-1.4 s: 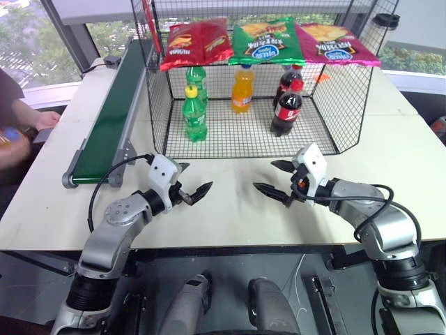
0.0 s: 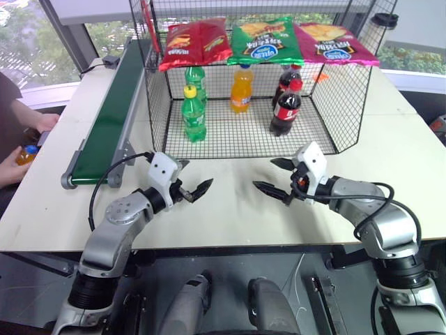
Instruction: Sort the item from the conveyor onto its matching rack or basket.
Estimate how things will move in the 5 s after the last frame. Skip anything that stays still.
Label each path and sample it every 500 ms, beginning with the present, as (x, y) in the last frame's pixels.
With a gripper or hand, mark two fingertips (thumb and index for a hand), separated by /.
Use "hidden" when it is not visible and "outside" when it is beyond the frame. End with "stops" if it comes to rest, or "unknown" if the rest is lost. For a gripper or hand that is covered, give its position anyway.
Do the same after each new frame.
orange soda bottle with blue cap: (24, 158) (49, 120) (85, 84) (121, 47) (112, 64) (102, 83) (90, 104) (80, 129) (97, 142) (185, 144) (223, 162)
left gripper: (213, 179)/(190, 161) (213, 178)/(190, 161) (214, 178)/(190, 160) (214, 177)/(190, 159) (178, 171)/(150, 157) (132, 163)/(99, 156) (105, 156)/(69, 154) (106, 153)/(71, 148) (128, 154)/(95, 146) (206, 169)/(180, 149) (239, 189)/(220, 166)
right gripper: (252, 182)/(270, 161) (252, 182)/(269, 161) (252, 182)/(269, 161) (252, 182)/(269, 161) (243, 183)/(259, 158) (233, 181)/(248, 154) (227, 180)/(242, 151) (229, 181)/(243, 152) (231, 181)/(245, 153) (229, 179)/(243, 150) (224, 174)/(239, 144)
hand on the left: (20, 147)/(33, 162) (11, 132)/(27, 135) (10, 121)/(21, 123) (8, 109)/(15, 112) (8, 162)/(15, 172) (10, 181)/(14, 188) (10, 192)/(11, 198) (12, 191)/(13, 196) (12, 190)/(14, 195) (8, 193)/(9, 198) (9, 193)/(11, 197)

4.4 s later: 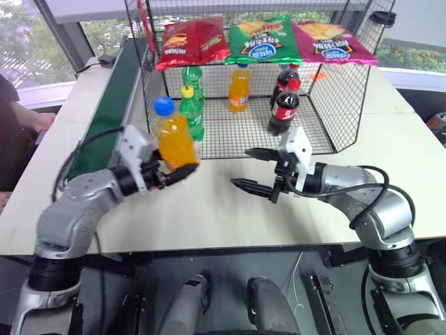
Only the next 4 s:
orange soda bottle with blue cap: (176, 140) (222, 162) (228, 162) (234, 162) (238, 135) (240, 118) (242, 118) stops
left gripper: (199, 164)/(171, 145) (238, 189)/(219, 166) (245, 191)/(225, 167) (252, 188)/(231, 159) (230, 174)/(206, 153) (214, 163)/(187, 149) (213, 164)/(187, 150) (213, 166)/(187, 151) (211, 170)/(187, 155)
right gripper: (230, 180)/(245, 151) (224, 176)/(239, 145) (220, 169)/(238, 141) (217, 163)/(238, 138) (223, 129)/(244, 113) (228, 107)/(249, 98) (238, 119)/(258, 106) (248, 130)/(267, 114) (254, 164)/(273, 143)

